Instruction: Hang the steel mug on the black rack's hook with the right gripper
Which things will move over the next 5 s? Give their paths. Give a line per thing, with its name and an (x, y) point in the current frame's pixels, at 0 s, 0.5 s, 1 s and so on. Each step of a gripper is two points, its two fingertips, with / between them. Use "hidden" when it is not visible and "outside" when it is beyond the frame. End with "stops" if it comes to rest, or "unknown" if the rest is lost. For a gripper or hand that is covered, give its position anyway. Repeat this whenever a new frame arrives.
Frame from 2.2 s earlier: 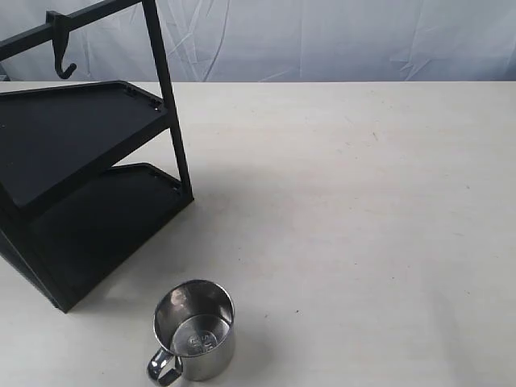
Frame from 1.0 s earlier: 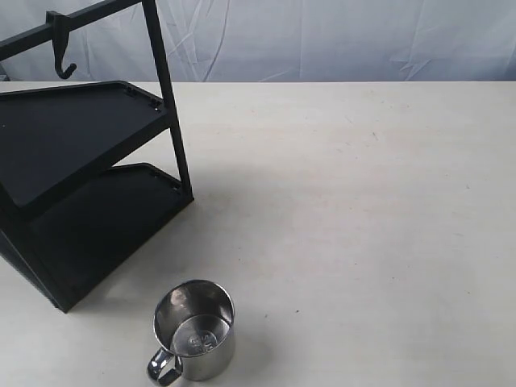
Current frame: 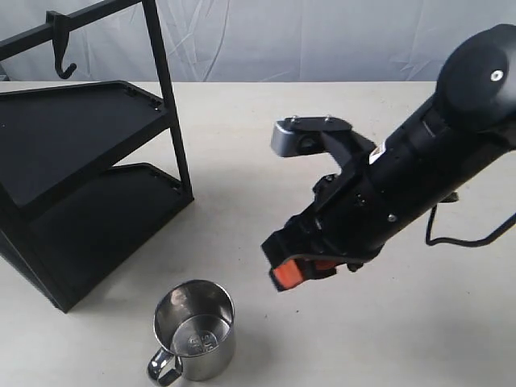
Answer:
steel mug: (193, 331) (193, 331) (186, 307) (179, 282) (172, 258) (114, 148) (102, 135) (106, 104) (109, 97) (113, 99) (118, 109)
robot's right gripper: (279, 278)/(303, 268) (209, 296)/(246, 278) (209, 312)/(244, 295) (201, 310)/(204, 308) (211, 242)/(214, 242) (157, 155)/(160, 158) (143, 153)/(146, 157) (144, 130)/(147, 133) (148, 122)/(151, 126) (153, 120)/(155, 124) (158, 127)/(160, 130)

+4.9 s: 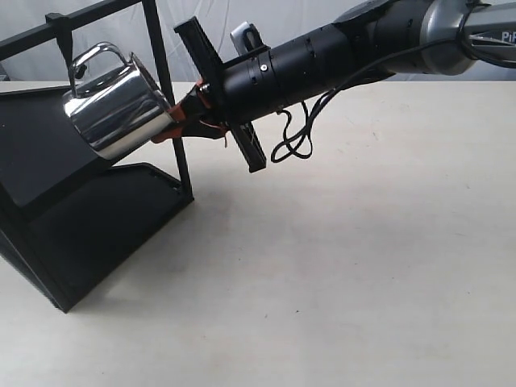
steel mug: (119, 105) (116, 125) (114, 122) (107, 120) stops
robot's right gripper: (157, 127)/(159, 130) (154, 119)/(171, 145) (155, 112)/(180, 148) (237, 89)/(247, 103) (377, 15)/(377, 15) (477, 17)/(478, 17) (482, 134)/(483, 134) (472, 137)/(472, 137) (514, 185)/(514, 185) outside outside

